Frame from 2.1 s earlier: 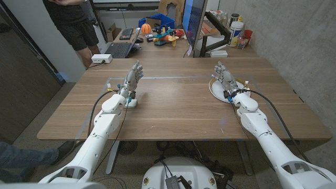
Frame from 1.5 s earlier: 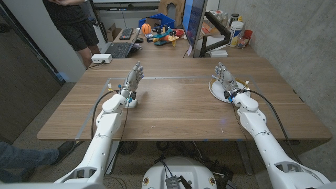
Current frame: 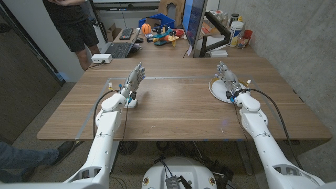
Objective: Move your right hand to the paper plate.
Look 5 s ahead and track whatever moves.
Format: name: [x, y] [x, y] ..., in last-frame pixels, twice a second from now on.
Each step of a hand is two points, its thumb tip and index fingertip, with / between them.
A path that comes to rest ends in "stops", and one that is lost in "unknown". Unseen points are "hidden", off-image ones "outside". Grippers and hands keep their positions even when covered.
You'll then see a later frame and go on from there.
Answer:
right robot hand: [220, 62]/[217, 66] [221, 61]/[218, 65] [221, 61]/[219, 64] [221, 60]/[220, 63] [221, 60]/[222, 62] [221, 61]/[223, 61] stops
human hand on the left: [56, 2]/[65, 5] [56, 2]/[65, 5] [56, 2]/[65, 5] [56, 2]/[65, 5] [57, 2]/[65, 5] [68, 3]/[74, 7] [80, 5]/[83, 9] [81, 13]/[85, 17] [78, 30]/[81, 33] [74, 38]/[76, 41] [78, 36]/[81, 39]
human hand on the right: outside outside outside outside outside outside [82, 4]/[86, 7] [86, 11]/[90, 14] [89, 18]/[92, 22] [86, 14]/[89, 18] [86, 14]/[89, 17]

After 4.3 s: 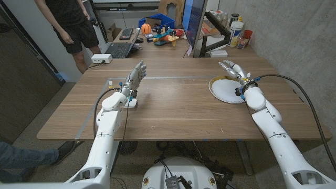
right robot hand: [219, 62]/[224, 61] [219, 63]/[224, 61] [219, 64]/[225, 61] [219, 65]/[225, 62] [218, 67]/[225, 63] [218, 69]/[225, 64] [218, 71]/[226, 66] [217, 72]/[226, 67] [217, 73]/[225, 67] stops
human hand on the left: [71, 38]/[73, 43] [77, 36]/[80, 40] [79, 35]/[82, 39] [79, 35]/[82, 39] [78, 36]/[81, 39] [78, 36]/[81, 39] [77, 36]/[81, 40] [79, 32]/[82, 36] [82, 16]/[83, 19] [81, 4]/[82, 7] [79, 0]/[81, 2]
human hand on the right: [87, 16]/[89, 19] [86, 14]/[89, 17] [86, 14]/[89, 18] [86, 14]/[89, 18] [87, 14]/[90, 17] [84, 10]/[88, 15] [86, 8]/[89, 12] [84, 1]/[89, 3] outside outside outside

